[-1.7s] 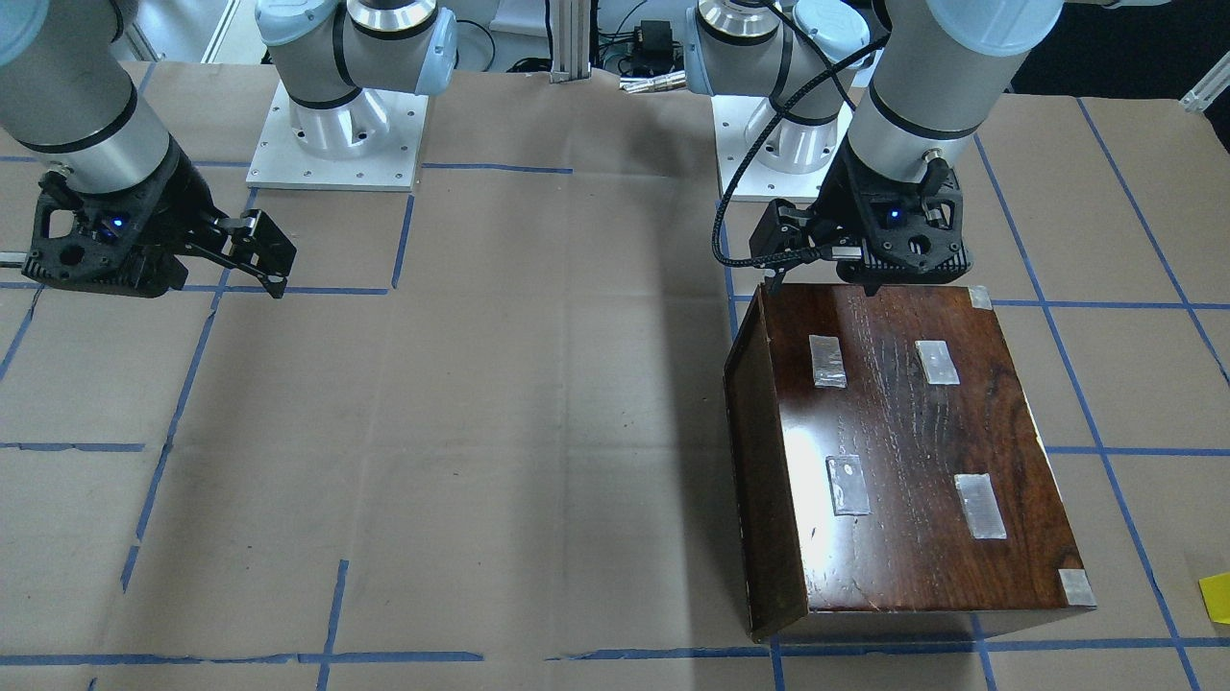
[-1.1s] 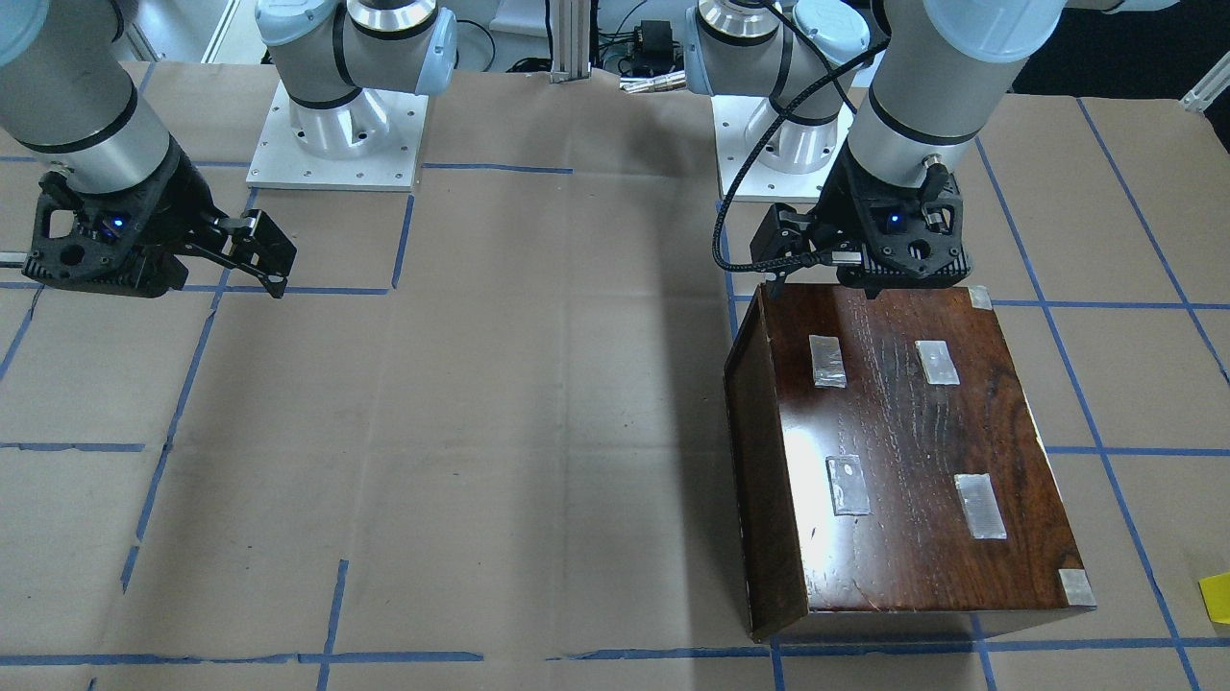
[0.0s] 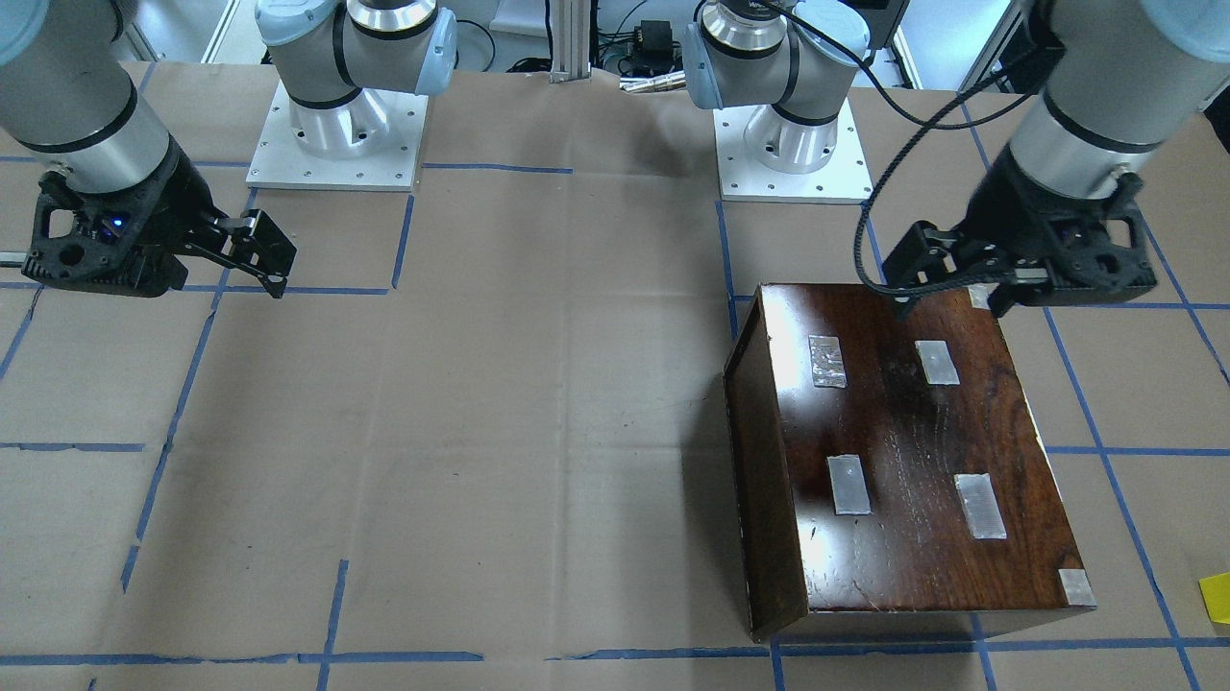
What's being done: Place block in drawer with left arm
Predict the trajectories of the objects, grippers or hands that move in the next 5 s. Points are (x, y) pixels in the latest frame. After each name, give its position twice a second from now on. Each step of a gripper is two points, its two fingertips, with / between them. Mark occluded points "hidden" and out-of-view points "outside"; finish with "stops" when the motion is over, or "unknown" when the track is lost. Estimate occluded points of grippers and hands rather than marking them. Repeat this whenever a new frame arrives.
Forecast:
robot's left gripper: (986, 310)/(897, 312) (1117, 318)/(1030, 319) (1167, 336)/(1093, 335) (1177, 382)/(1110, 380) (1144, 409)/(1082, 401) (1114, 428)/(1057, 419) (1092, 436)/(1038, 427) (1077, 443)/(1024, 434) (1075, 451)/(1022, 441) (1084, 458)/(1030, 449) (1095, 460)/(1039, 452)

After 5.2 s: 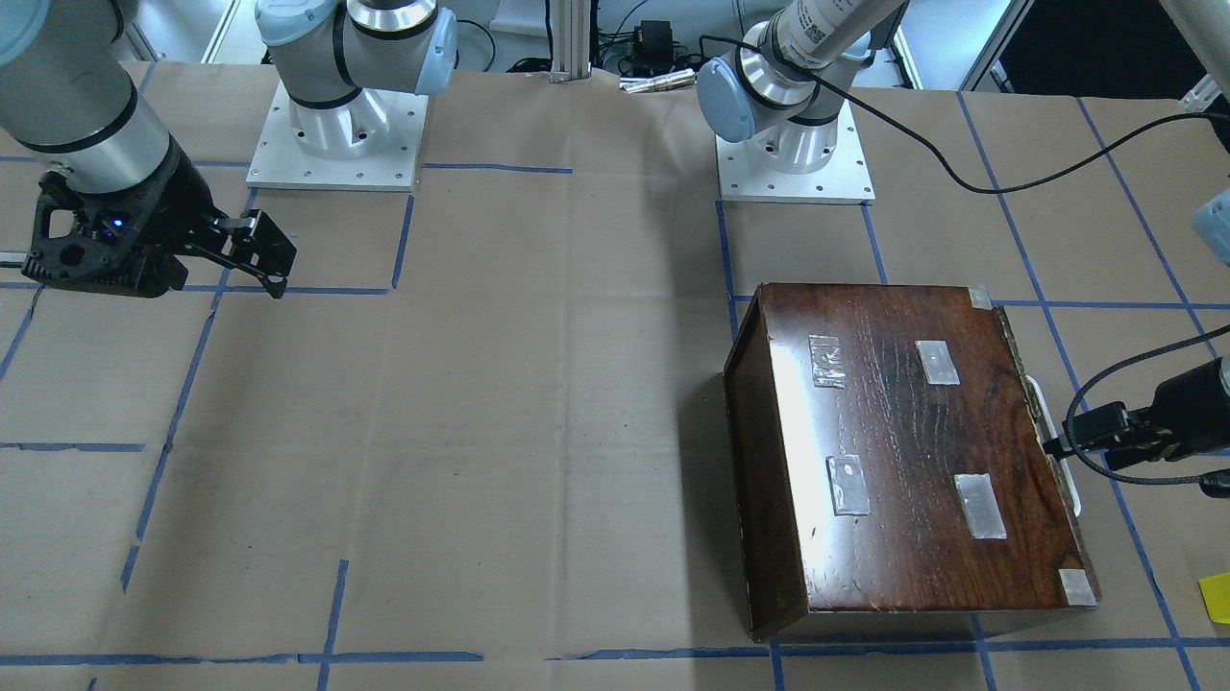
light wooden drawer: (944, 453) (952, 453) (967, 453) (988, 453) (1010, 453) (1026, 453) (1035, 453) stops
robot's left gripper: (1103, 462)/(1046, 454) (1114, 461)/(1055, 453) (1126, 460)/(1066, 453) (1161, 456)/(1100, 452) (1177, 452)/(1116, 449) (1195, 450)/(1132, 447) (1211, 447)/(1148, 444) (1222, 445)/(1159, 443) outside/(1205, 433) outside outside

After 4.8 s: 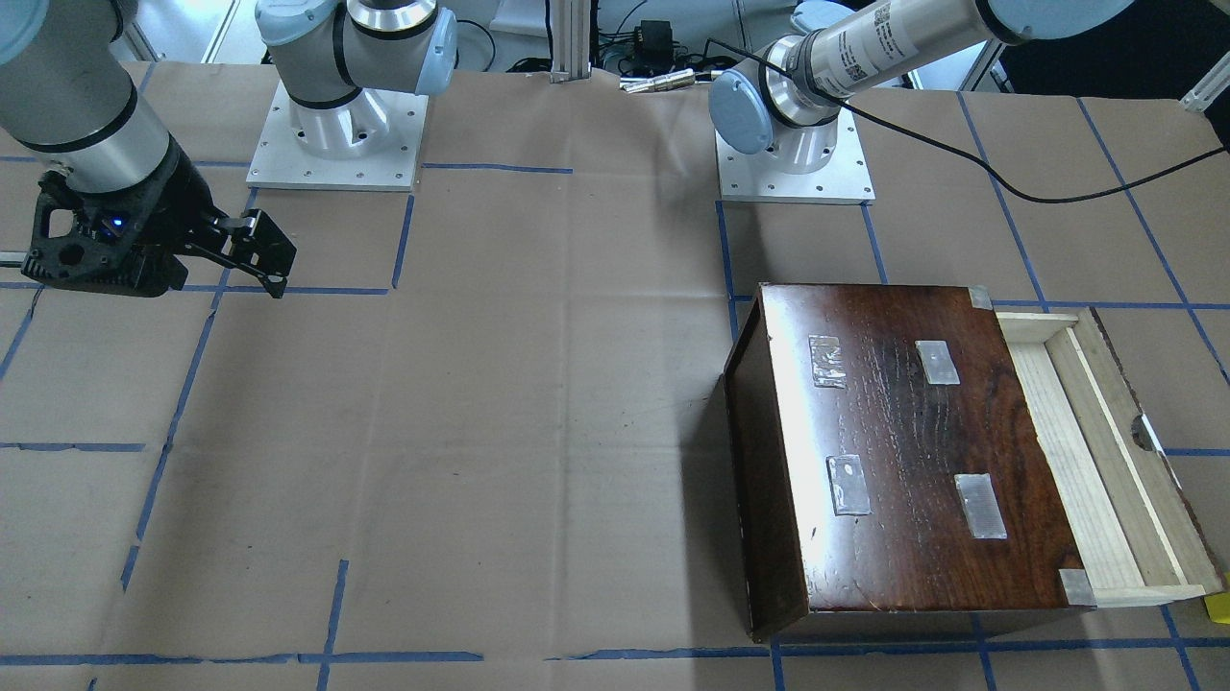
yellow block: (1222, 597) (1222, 597) (1222, 597) (1222, 597) hidden hidden hidden hidden hidden (1168, 384) (1127, 412)
robot's left gripper: outside outside outside outside/(1222, 603) outside/(1215, 595) outside outside outside outside/(1225, 372) (1172, 377)/(1126, 377) (1128, 415)/(1083, 414)

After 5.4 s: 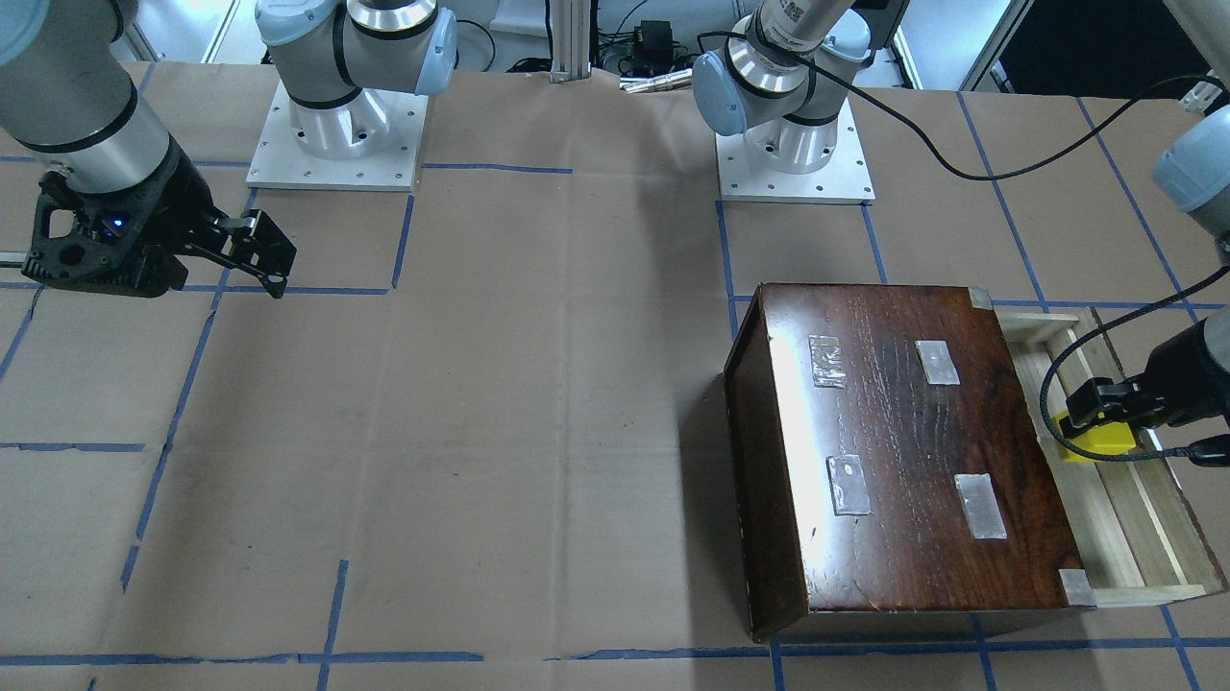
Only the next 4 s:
robot's left gripper: (1109, 430)/(1066, 430) (1111, 438)/(1058, 436) (1171, 407)/(1089, 407) (1121, 335)/(1036, 340) (1004, 281)/(918, 291) (897, 264)/(811, 274) (866, 262)/(781, 270) (861, 260)/(773, 262) (870, 260)/(779, 256)

